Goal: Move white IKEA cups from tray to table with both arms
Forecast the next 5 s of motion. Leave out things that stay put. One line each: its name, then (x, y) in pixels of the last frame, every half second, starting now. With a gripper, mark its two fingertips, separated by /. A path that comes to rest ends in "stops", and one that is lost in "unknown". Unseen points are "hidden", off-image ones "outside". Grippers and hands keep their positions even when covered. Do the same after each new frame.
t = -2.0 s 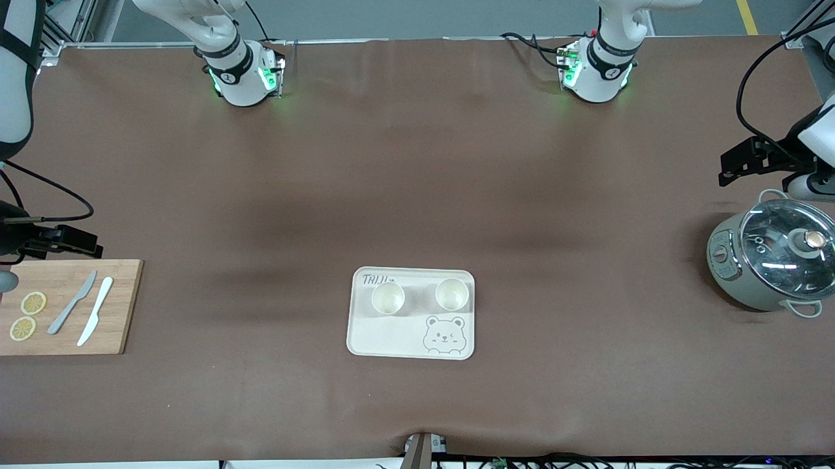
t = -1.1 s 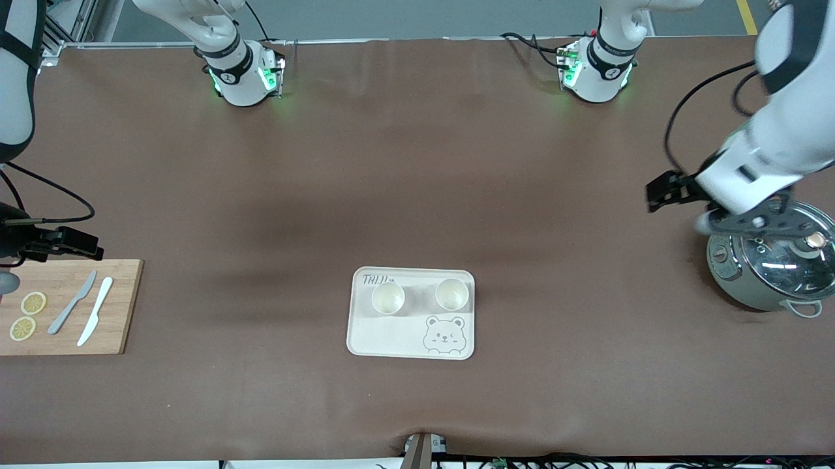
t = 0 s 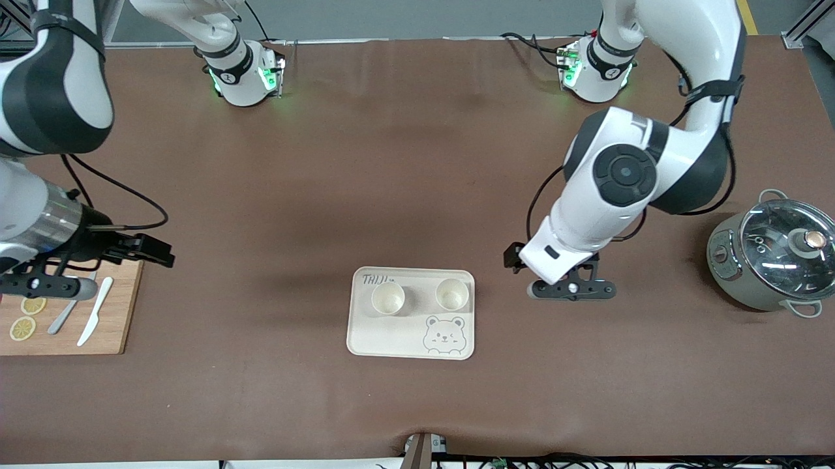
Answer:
white cup: (451, 294) (451, 294) (451, 294) (451, 294) (451, 294) (451, 294) (450, 295) (457, 295) (477, 293) (526, 282) (557, 264)
robot's left gripper: (515, 269)/(561, 270) (487, 283)/(528, 285) (467, 291)/(506, 293) (459, 295)/(498, 297) (448, 302)/(485, 303) (448, 305)/(484, 306) (453, 304)/(474, 303) (465, 303)/(466, 303) (490, 295)/(492, 295) (540, 284)/(542, 283) (571, 265)/(573, 265)
robot's right gripper: (126, 260)/(173, 263) (183, 266)/(225, 275) (233, 273)/(273, 285) (279, 283)/(318, 296) (319, 293)/(356, 304) (326, 291)/(362, 302) (342, 290)/(378, 299) (347, 293)/(382, 302) (353, 291)/(387, 299) stops

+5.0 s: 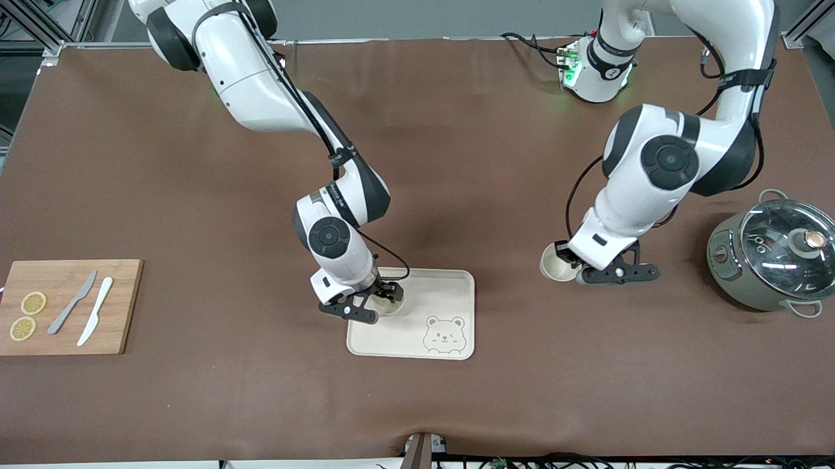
white cup: (388, 298) (388, 298) (388, 298) (388, 298) (388, 297) (387, 295) (384, 292) (382, 289) (322, 281) (264, 276) (223, 277)
white cup: (560, 262) (585, 248) (598, 237) (609, 232) (615, 231) stops
robot's left gripper: (573, 265)/(575, 264) (603, 251)/(605, 251) (609, 242)/(611, 242) (620, 237)/(622, 237) (628, 236)/(630, 236) (628, 236)/(630, 236) (625, 237)/(627, 237) (625, 240)/(626, 240) (616, 240)/(636, 245) (614, 241)/(640, 247) (615, 244)/(642, 250)
robot's right gripper: (359, 291)/(393, 298) (360, 291)/(393, 298) (367, 294)/(388, 298) (374, 296)/(381, 297) (377, 296)/(378, 297) (377, 297)/(378, 297) (379, 299)/(380, 299) (372, 289)/(373, 290) (316, 279)/(318, 279) (248, 276)/(250, 276) (206, 279)/(208, 279)

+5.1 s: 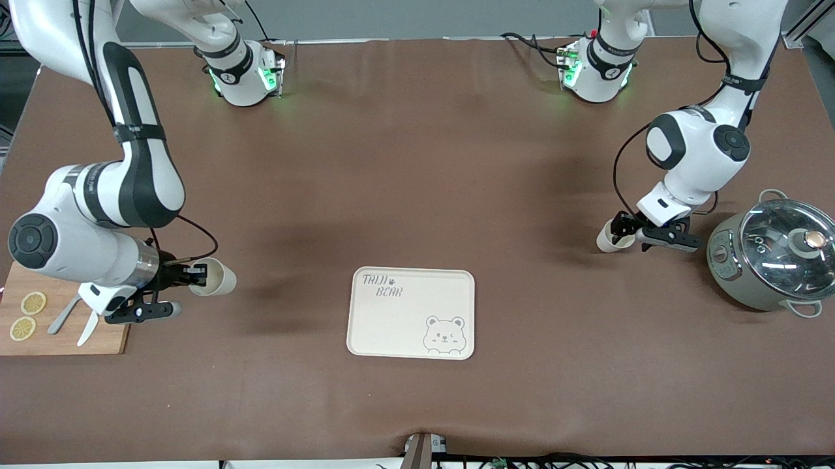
white cup: (213, 278) (211, 281) (216, 283) (221, 285) (225, 287) stops
robot's left gripper: (614, 243)/(642, 249) (615, 239)/(642, 245) (618, 236)/(646, 244) (638, 236)/(672, 244) (651, 243)/(695, 249) (619, 237)/(663, 239) (640, 224)/(688, 225) (675, 204)/(728, 207) (679, 185)/(734, 189) (684, 174)/(740, 178) (686, 173)/(742, 177)
robot's right gripper: (202, 282)/(204, 281) (202, 287)/(203, 287) (206, 288)/(208, 288) (211, 290)/(212, 289) (215, 293)/(216, 292) (217, 294)/(218, 294) (212, 296)/(224, 294) (200, 296)/(234, 291) (182, 288)/(217, 281) (139, 279)/(179, 270) (93, 263)/(136, 259)

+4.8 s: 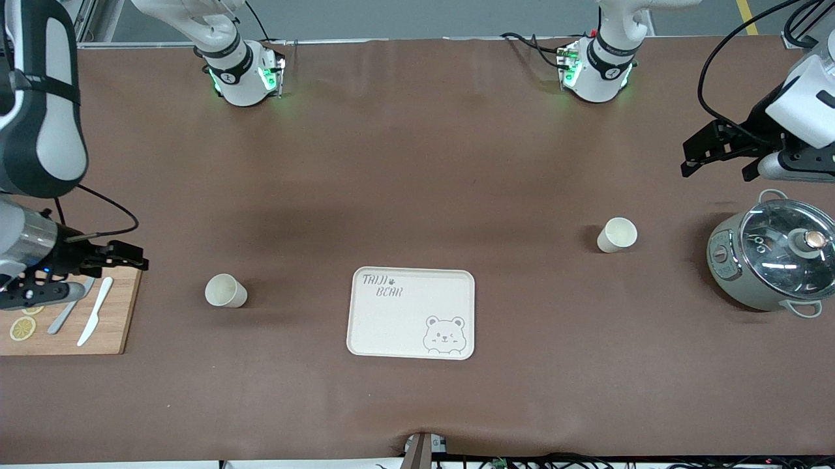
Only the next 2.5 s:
robot's left gripper: (684, 173)/(741, 177) (688, 171)/(745, 176) (696, 166)/(754, 174) (701, 171)/(760, 178) (702, 172)/(762, 179) (709, 173)/(770, 179)
robot's right gripper: (105, 273)/(147, 266) (89, 258)/(133, 258) (37, 243)/(84, 244) (26, 237)/(76, 239) (33, 243)/(85, 243) (48, 247)/(99, 246)

